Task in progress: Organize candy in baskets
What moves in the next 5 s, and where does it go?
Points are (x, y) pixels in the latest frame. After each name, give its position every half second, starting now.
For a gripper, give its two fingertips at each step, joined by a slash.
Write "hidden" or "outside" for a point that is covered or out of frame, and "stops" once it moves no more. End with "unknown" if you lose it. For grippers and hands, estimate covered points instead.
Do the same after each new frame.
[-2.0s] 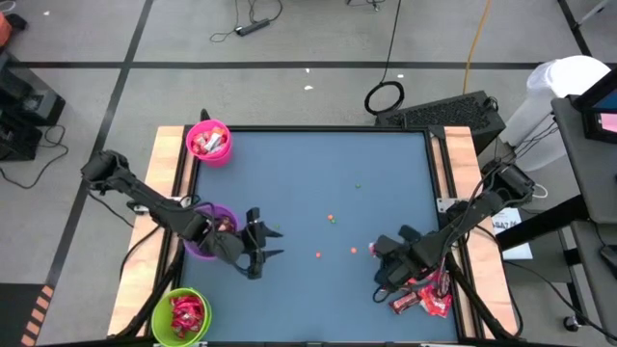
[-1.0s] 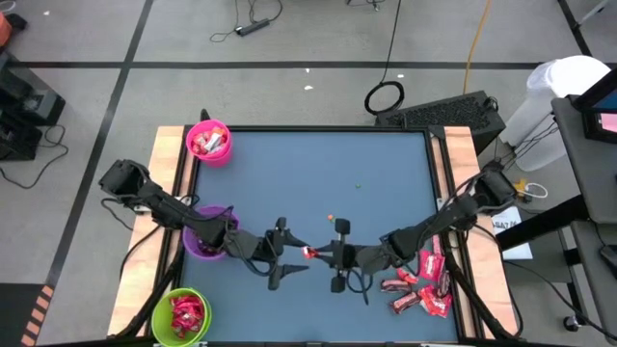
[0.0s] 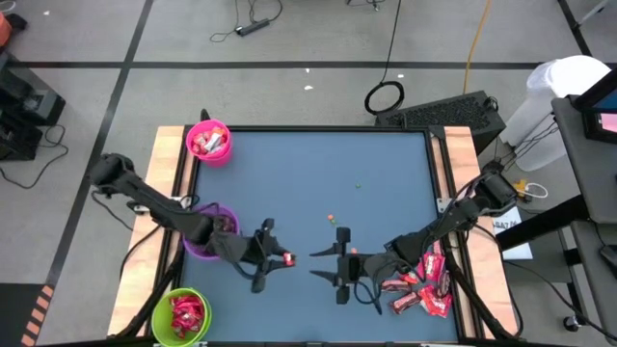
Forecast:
red and white wrapped candy: (289, 259) (237, 296) (222, 250) (217, 174) (211, 149) hidden hidden hidden hidden (211, 141) (211, 142)
robot's left gripper: (297, 257)/(296, 264) (244, 295)/(243, 301) (231, 259)/(232, 265) (221, 168)/(225, 171) (211, 140)/(217, 142) (207, 135)/(212, 138) (210, 141)/(215, 143) (208, 142)/(217, 147) (218, 123)/(228, 130) (251, 158)/(256, 170) (272, 202)/(272, 215)
robot's right gripper: (310, 269)/(311, 255) (312, 266)/(313, 250) (313, 266)/(313, 250) (312, 263)/(313, 248) (313, 263)/(314, 248) (313, 263)/(314, 248) (313, 263)/(315, 248) (314, 265)/(315, 250) (314, 268)/(315, 253) (345, 276)/(345, 262) (398, 300)/(402, 288)

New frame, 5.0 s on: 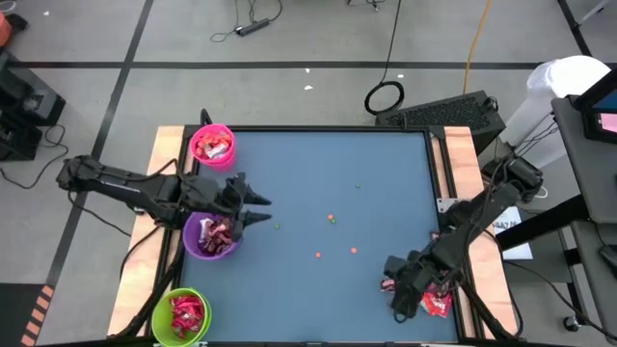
brown wrapped candy bar: (395, 285) (395, 285) (382, 282) (345, 277) (321, 267) (307, 255) (299, 249) (279, 249) (230, 237) hidden hidden
robot's left gripper: (272, 202)/(272, 215) (275, 206)/(276, 219) (276, 206)/(277, 219) (275, 222)/(273, 235) (278, 241)/(276, 256) (294, 247)/(292, 262) (299, 244)/(298, 257) (289, 251)/(289, 257) (231, 233)/(232, 238) (208, 227)/(210, 232) (209, 225)/(214, 236)
robot's right gripper: (398, 300)/(402, 288) (401, 293)/(405, 281) (394, 285)/(394, 284) (351, 282)/(351, 280) (314, 262)/(315, 260) (299, 253)/(299, 251) (293, 249)/(293, 247) (298, 265)/(298, 253) (307, 280)/(306, 264) stops

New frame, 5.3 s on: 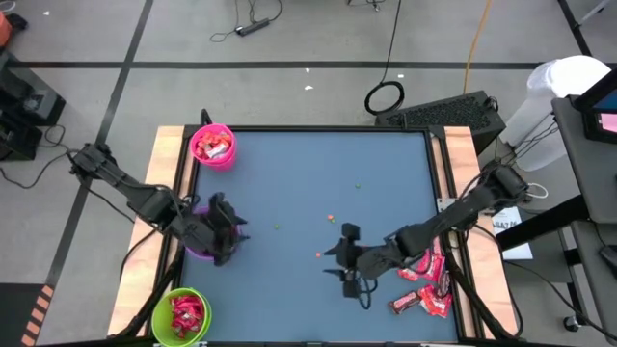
orange-red wrapped candy: (408, 273) hidden hidden hidden (336, 264) (310, 257) (304, 252) (295, 244) (268, 201) hidden hidden
robot's left gripper: (244, 222)/(247, 236) (279, 253)/(276, 268) (286, 251)/(284, 267) (288, 245)/(287, 260) (294, 237)/(293, 253) (304, 252)/(303, 268) (310, 246)/(310, 261) (307, 249)/(307, 254) (279, 203)/(280, 208) (242, 150)/(245, 153) (219, 135)/(223, 138)
robot's right gripper: (323, 270)/(323, 256) (388, 279)/(391, 266) (412, 279)/(415, 266) (401, 276)/(401, 275) (335, 267)/(335, 266) (307, 257)/(307, 256) (304, 257)/(304, 256) (303, 263)/(303, 253) (304, 269)/(304, 256) stops

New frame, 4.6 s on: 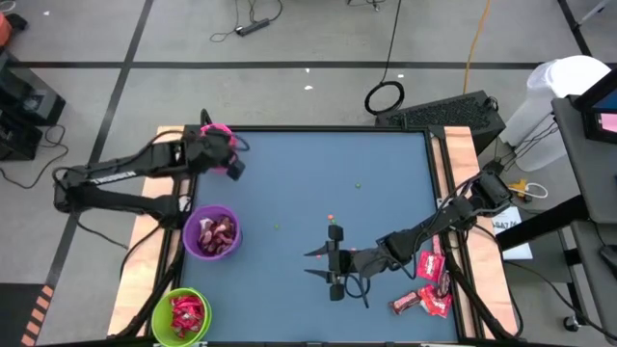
red wrapped candy: (427, 296) (427, 296) (427, 296) (427, 296) (427, 296) hidden hidden hidden hidden hidden (370, 279)
robot's left gripper: (233, 144)/(237, 147) (218, 136)/(222, 139) (213, 141)/(219, 145) (216, 128)/(226, 137) (244, 156)/(250, 168) (277, 215)/(274, 231) (289, 238)/(285, 253) (293, 238)/(290, 253) (295, 235)/(292, 251) (296, 229)/(295, 244) (295, 230)/(295, 245)
robot's right gripper: (305, 269)/(305, 256) (306, 269)/(306, 256) (306, 269)/(306, 256) (306, 269)/(306, 256) (319, 271)/(319, 258) (363, 305)/(363, 295) (415, 323)/(421, 316) (428, 309)/(435, 302) (432, 310)/(433, 309) (411, 310)/(411, 310) (374, 285)/(375, 284)

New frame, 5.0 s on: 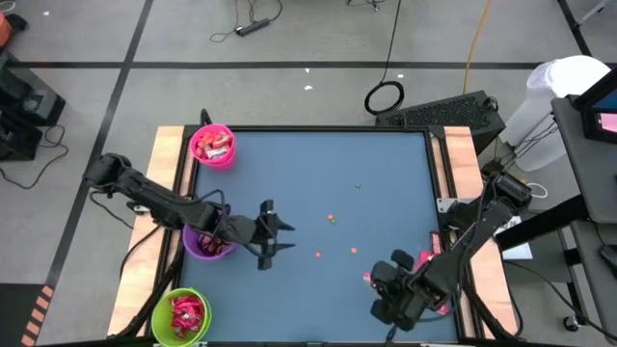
red wrapped candy: (370, 279) (342, 253) (331, 253) (320, 253) (309, 253) (298, 246) (291, 241) (287, 240) (273, 217) (256, 183) hidden
robot's left gripper: (295, 230)/(295, 245) (295, 237)/(292, 252) (295, 236)/(293, 251) (297, 247)/(293, 262) (291, 240)/(289, 255) (291, 239)/(289, 254) (294, 238)/(292, 252) (293, 243)/(293, 246) (285, 234)/(285, 237) (246, 156)/(248, 158) (212, 132)/(214, 133)
robot's right gripper: (374, 285)/(375, 284) (344, 256)/(345, 255) (328, 253)/(328, 251) (315, 259)/(315, 258) (309, 254)/(309, 253) (295, 247)/(295, 245) (288, 240)/(288, 239) (287, 242)/(287, 241) (303, 259)/(305, 246) (320, 280)/(322, 267) (323, 281)/(325, 270)

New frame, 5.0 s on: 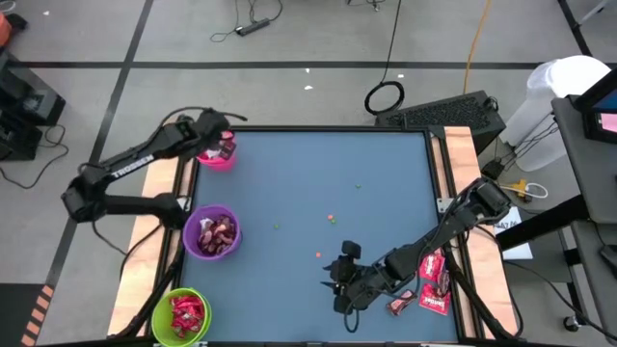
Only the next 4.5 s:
robot's left gripper: (212, 132)/(214, 133) (215, 145)/(217, 147) (214, 146)/(217, 149) (209, 135)/(217, 143) (240, 151)/(246, 160) (273, 208)/(272, 221) (297, 239)/(296, 252) (305, 244)/(303, 257) stops
robot's right gripper: (323, 281)/(325, 270) (323, 284)/(325, 272) (324, 285)/(326, 273) (324, 285)/(326, 273) (328, 286)/(329, 273) (366, 280)/(368, 267) (414, 282)/(419, 271) (427, 271)/(437, 260) (425, 273)/(435, 261) (425, 273)/(426, 271)

